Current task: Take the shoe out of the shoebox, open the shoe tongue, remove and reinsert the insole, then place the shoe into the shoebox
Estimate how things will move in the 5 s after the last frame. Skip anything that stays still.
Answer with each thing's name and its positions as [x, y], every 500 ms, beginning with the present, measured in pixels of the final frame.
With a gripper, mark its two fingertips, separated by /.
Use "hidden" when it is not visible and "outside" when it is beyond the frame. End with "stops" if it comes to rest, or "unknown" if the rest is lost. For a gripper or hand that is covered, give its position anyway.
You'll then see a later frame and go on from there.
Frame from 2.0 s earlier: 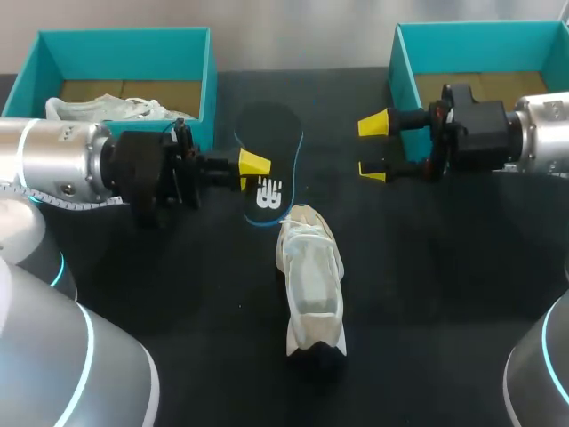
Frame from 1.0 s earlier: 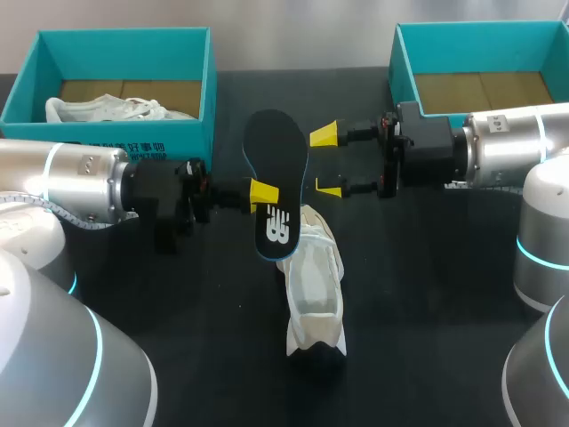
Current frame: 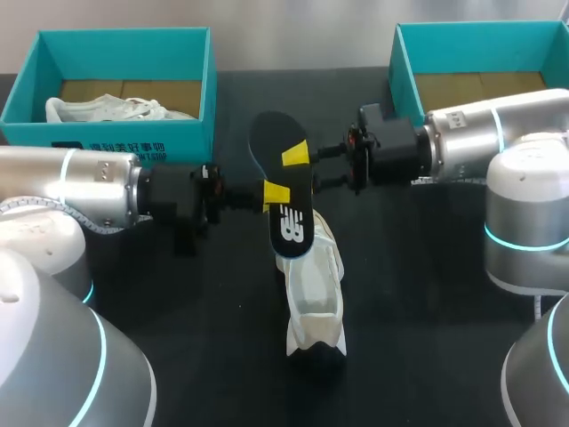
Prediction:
black insole with blue edge: [284, 182] [284, 182] [284, 181] [285, 186] [285, 190] [282, 197] stops
robot's left gripper: [288, 203]/[288, 205] [288, 205]/[288, 206] [288, 205]/[288, 207] [288, 206]/[287, 208] [275, 194]/[273, 216] [242, 169]/[223, 206] [246, 155]/[218, 192] [268, 122]/[225, 155] [305, 110]/[251, 131] [316, 111]/[258, 121] [306, 113]/[248, 120]
robot's right gripper: [283, 167]/[287, 186] [282, 173]/[284, 184] [283, 179]/[283, 181] [283, 180]/[284, 182] [285, 185]/[285, 187] [281, 195]/[281, 197] stops

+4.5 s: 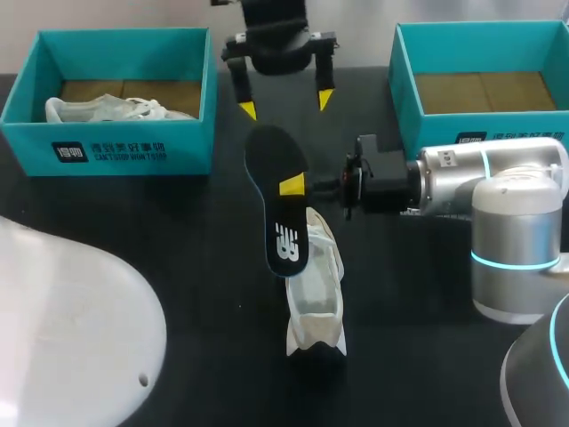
robot's left gripper: [316, 111]/[258, 121] [306, 113]/[248, 120] [273, 116]/[217, 136] [246, 109]/[200, 144] [225, 124]/[191, 163] [208, 134]/[195, 176] [225, 159]/[227, 199] [251, 165]/[255, 199] [272, 169]/[272, 187] [281, 171]/[280, 182] [284, 176]/[284, 178]

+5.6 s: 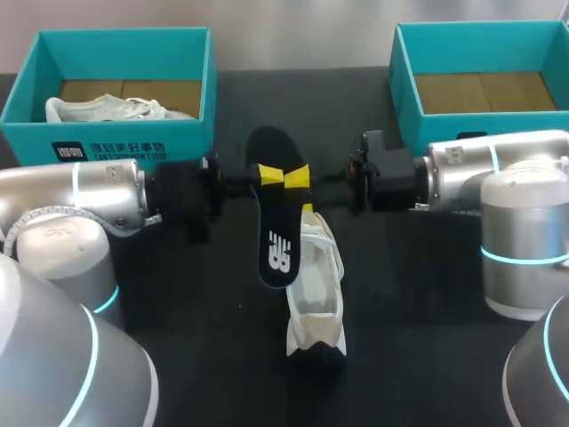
black insole with blue edge: [277, 203] [254, 223] [239, 237] [231, 267] [229, 304] [235, 336] [242, 341] [249, 343] [260, 341] [271, 336] [277, 335]
robot's left gripper: [282, 183]/[281, 186] [264, 201]/[263, 204] [247, 213]/[247, 216] [244, 238]/[244, 241] [243, 276]/[243, 280] [253, 310]/[253, 314] [256, 305]/[255, 310] [263, 323]/[262, 328] [271, 325]/[271, 330] [279, 322]/[279, 327] [283, 322]/[283, 326]
robot's right gripper: [285, 189]/[287, 204] [322, 189]/[331, 215] [335, 186]/[343, 211] [370, 234]/[378, 236] [375, 242]/[382, 236] [379, 289]/[384, 267] [377, 289]/[385, 267] [363, 321]/[370, 284] [363, 322]/[366, 280] [352, 322]/[353, 278] [345, 327]/[346, 281]

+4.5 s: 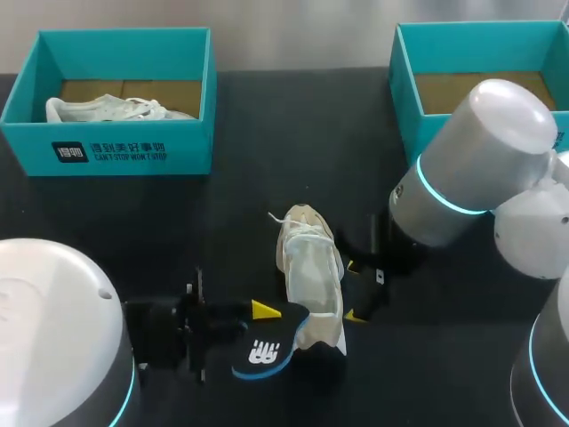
black insole with blue edge: [271, 336] [277, 335] [283, 334] [289, 333] [297, 332] [311, 328] [316, 325] [319, 321] [316, 319] [317, 317] [318, 311]
robot's left gripper: [279, 322]/[279, 327] [283, 322]/[283, 326] [291, 321]/[292, 326] [297, 321]/[297, 326] [305, 322]/[305, 327] [317, 319]/[317, 324] [328, 314]/[328, 319] [327, 311]/[327, 315] [321, 309]/[322, 313] [325, 307]/[325, 312] [324, 303]/[325, 307]
robot's right gripper: [352, 322]/[353, 278] [345, 327]/[346, 281] [344, 328]/[345, 282] [349, 332]/[347, 286] stops

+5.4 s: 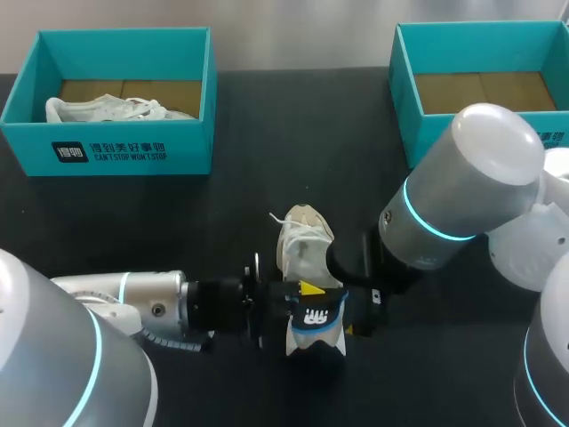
black insole with blue edge: [317, 308] [317, 307] [318, 299] [320, 296] [320, 295] [320, 291] [321, 288] [318, 285] [315, 285] stops
robot's left gripper: [323, 300]/[324, 304] [321, 298]/[321, 302] [318, 295]/[319, 299] [322, 295]/[322, 299] [318, 291]/[318, 303] [324, 283]/[325, 300] [337, 293]/[337, 297] [332, 287]/[332, 291] [325, 294]/[325, 297] [326, 294]/[326, 297] [329, 286]/[329, 302]

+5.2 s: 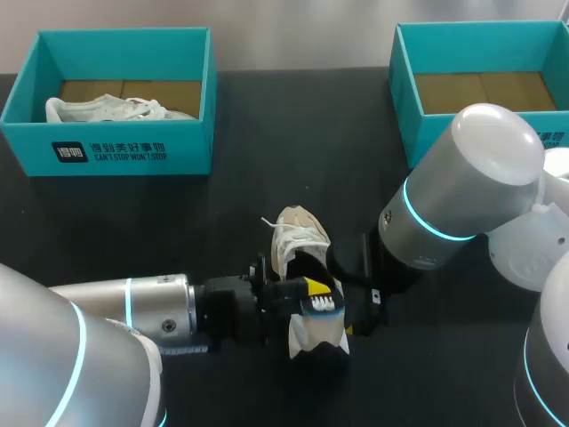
robot's left gripper: [328, 295]/[328, 300] [325, 295]/[325, 298] [329, 288]/[329, 294] [325, 285]/[325, 301] [324, 295]/[324, 299] [331, 288]/[331, 295] [330, 281]/[329, 301] [323, 292]/[323, 296] [331, 287]/[330, 291] [327, 281]/[326, 299] [322, 291]/[322, 294]

